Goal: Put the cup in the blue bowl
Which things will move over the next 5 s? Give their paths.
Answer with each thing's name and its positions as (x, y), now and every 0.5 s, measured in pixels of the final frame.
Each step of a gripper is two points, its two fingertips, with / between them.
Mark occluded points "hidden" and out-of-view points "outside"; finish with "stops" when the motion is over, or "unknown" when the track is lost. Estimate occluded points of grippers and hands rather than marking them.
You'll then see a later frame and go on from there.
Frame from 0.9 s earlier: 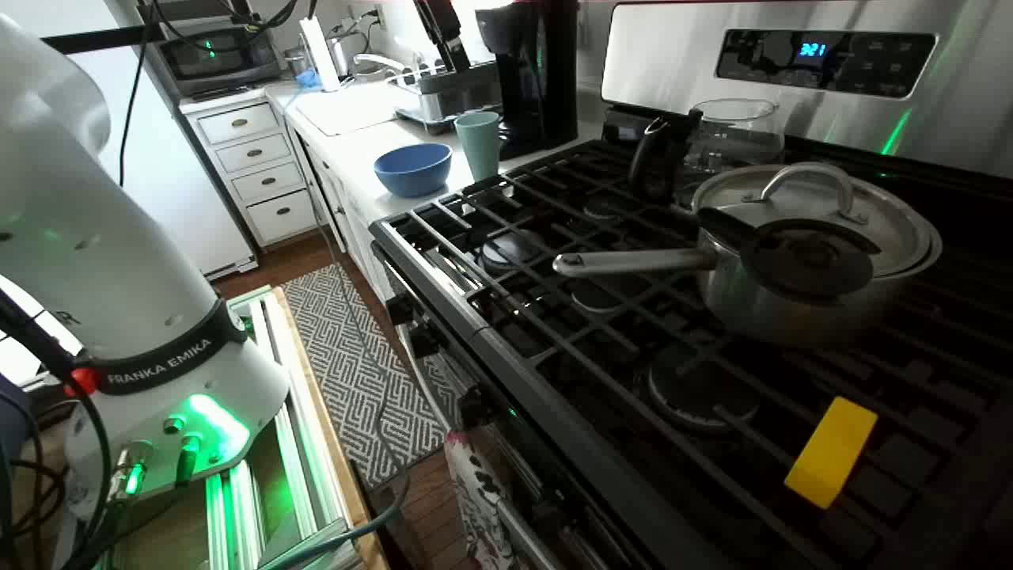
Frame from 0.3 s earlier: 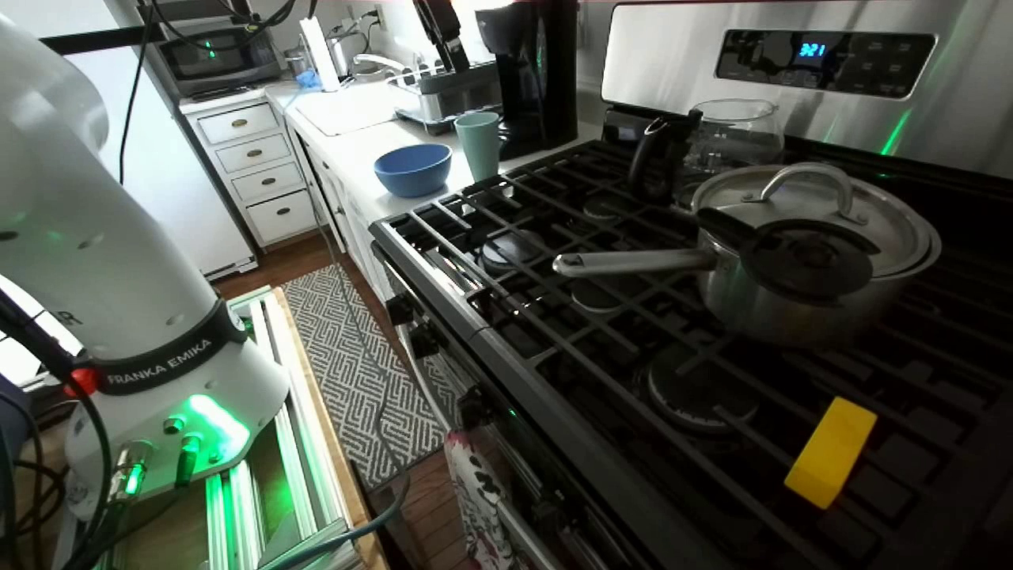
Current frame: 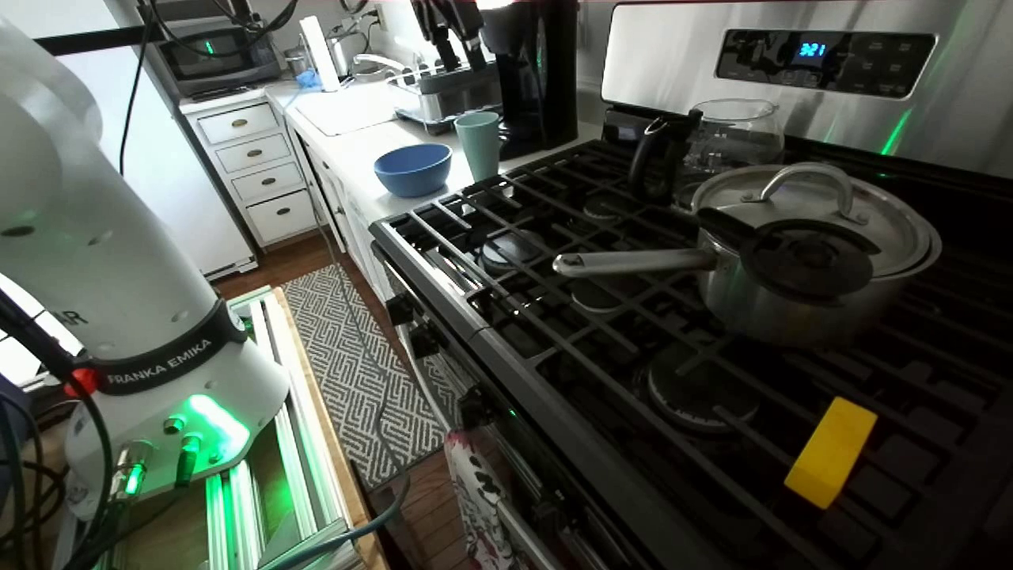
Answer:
mint green cup: (480, 146) (480, 146) (480, 146) (480, 146) (480, 146) (480, 147) (480, 147) (468, 141) (454, 120) (431, 112) (415, 116)
gripper: (479, 68)/(455, 68) (502, 67)/(461, 65) (500, 83)/(457, 79) (520, 97)/(481, 92) (523, 116)/(486, 109) (507, 136)/(478, 129) (497, 143)/(486, 141) (484, 138)/(482, 138) (470, 109)/(468, 109) (443, 96)/(442, 96) (430, 102)/(428, 102)

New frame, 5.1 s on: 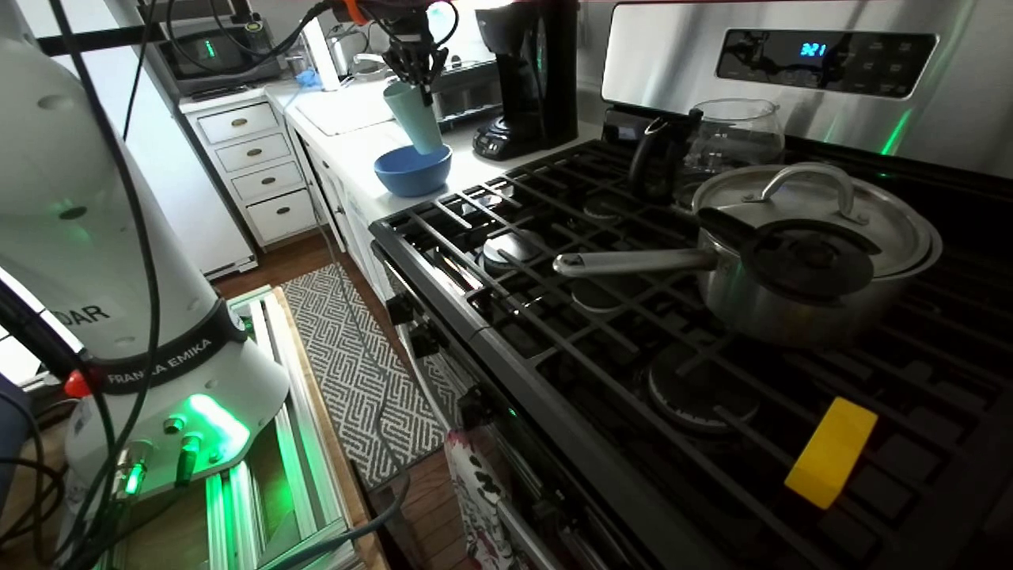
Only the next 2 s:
mint green cup: (413, 117) (410, 138) (412, 144) (414, 148) (416, 152)
gripper: (429, 103)/(427, 104) (428, 128)/(426, 127) (433, 144)/(431, 143) (433, 144)/(430, 144) (444, 141)/(420, 138)

